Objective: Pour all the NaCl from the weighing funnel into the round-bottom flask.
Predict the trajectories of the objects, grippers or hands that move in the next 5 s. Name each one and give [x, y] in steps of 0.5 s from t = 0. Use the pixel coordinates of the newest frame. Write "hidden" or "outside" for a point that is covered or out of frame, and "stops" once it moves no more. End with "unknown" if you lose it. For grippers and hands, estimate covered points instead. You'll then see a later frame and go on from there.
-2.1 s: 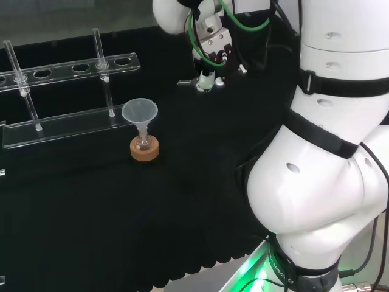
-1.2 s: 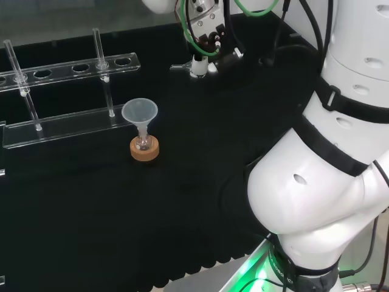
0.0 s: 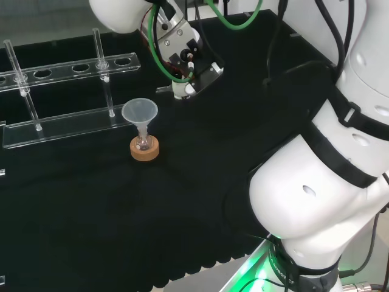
glass weighing funnel: [184, 87] [181, 92] [173, 91] [170, 93] [169, 95] [167, 96] [164, 97] [163, 97] [161, 97] stops
robot's hand: [192, 94] [190, 100] [184, 100] [176, 98] [182, 102] [181, 100] [179, 99] [179, 97] [177, 96] stops

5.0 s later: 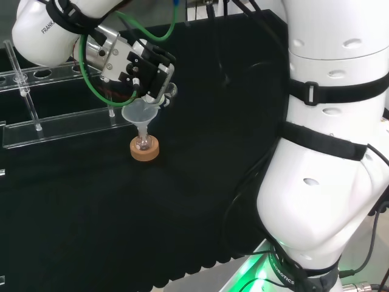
glass weighing funnel: [159, 99] [158, 99] [158, 99] [158, 99] [157, 98] [157, 98] [156, 98] [155, 98] [155, 98] [156, 95] [158, 90]
robot's hand: [174, 96] [171, 95] [172, 95] [171, 94] [171, 93] [169, 93] [168, 92] [167, 91] [166, 91] [168, 90] [170, 87]

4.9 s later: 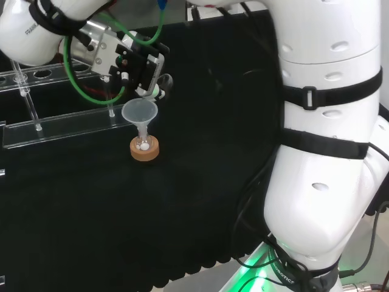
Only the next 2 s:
glass weighing funnel: [157, 91] [159, 87] [164, 84] [173, 80] [176, 78]
robot's hand: [169, 87] [174, 87] [177, 87] [185, 87] [186, 85]

